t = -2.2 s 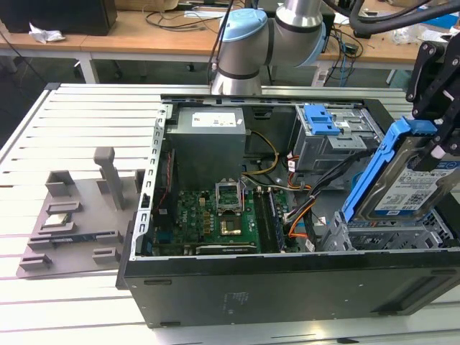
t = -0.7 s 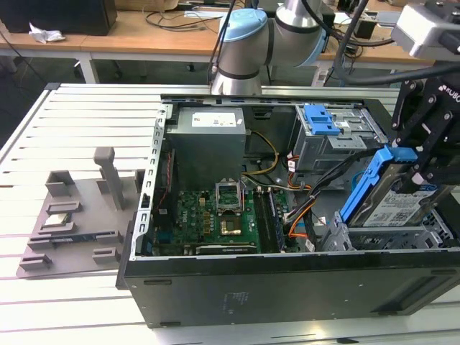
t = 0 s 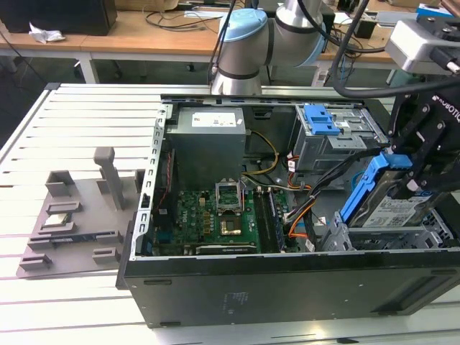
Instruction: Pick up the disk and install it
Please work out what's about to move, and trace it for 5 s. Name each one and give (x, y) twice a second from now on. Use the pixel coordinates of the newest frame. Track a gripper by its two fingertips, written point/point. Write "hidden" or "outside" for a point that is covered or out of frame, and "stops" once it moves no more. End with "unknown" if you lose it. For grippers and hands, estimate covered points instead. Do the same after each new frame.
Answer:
hard disk in blue caddy: (385, 199) (373, 225) (367, 240) stops
black robot gripper: (397, 197)/(395, 190) (397, 198)/(388, 187) (396, 196)/(385, 185) (392, 190)/(388, 185) (392, 189)/(388, 185) (393, 189)/(390, 185) (397, 189)/(393, 185) (405, 188)/(401, 184) (412, 187)/(408, 182) (414, 182)/(411, 177) (416, 178)/(412, 174)

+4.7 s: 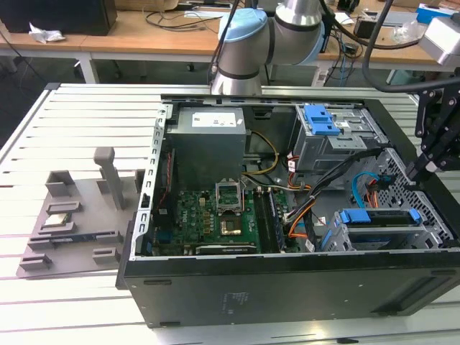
black robot gripper: (415, 180)/(412, 175) (416, 177)/(412, 172) (416, 174)/(413, 170) (408, 176)/(404, 172) (399, 178)/(395, 174) (397, 178)/(393, 174) (397, 180)/(391, 173) (399, 184)/(390, 171) (399, 185)/(389, 171) (398, 186)/(388, 173) (394, 187)/(387, 176)

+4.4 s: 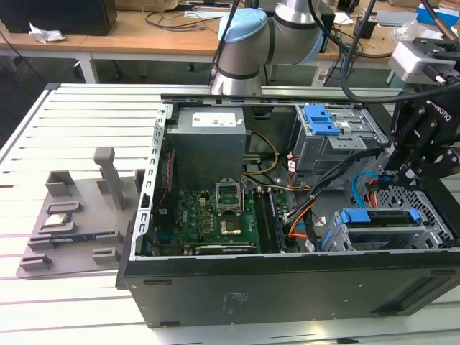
red and orange power cable: (372, 193) (372, 193) (372, 193) (373, 193) (375, 195) (380, 197) (383, 198) stops
black robot gripper: (398, 186)/(388, 172) (395, 187)/(387, 176) (392, 188)/(386, 179) (390, 190)/(385, 185) (394, 199)/(389, 194) (395, 206)/(392, 202) (396, 211)/(393, 207) (397, 213)/(393, 209) stops

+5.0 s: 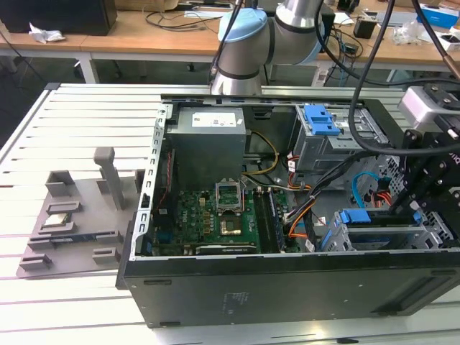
black robot gripper: (398, 215)/(395, 211) (403, 208)/(399, 203) (409, 201)/(403, 195) (414, 194)/(407, 187) (411, 192)/(405, 185) (407, 191)/(400, 183) (403, 190)/(396, 182) (399, 190)/(391, 181) (395, 190)/(388, 182) (392, 192)/(386, 185) (390, 195)/(384, 189)

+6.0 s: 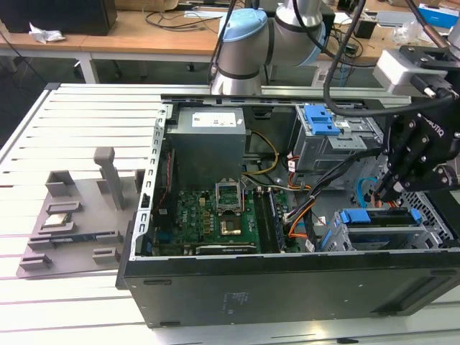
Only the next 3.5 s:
black robot gripper: (385, 200)/(380, 196) (384, 206)/(380, 201) (383, 211)/(379, 207) (383, 213)/(379, 208) (382, 214)/(378, 209) (380, 215)/(377, 211) (384, 206)/(380, 201) (388, 197)/(383, 192)

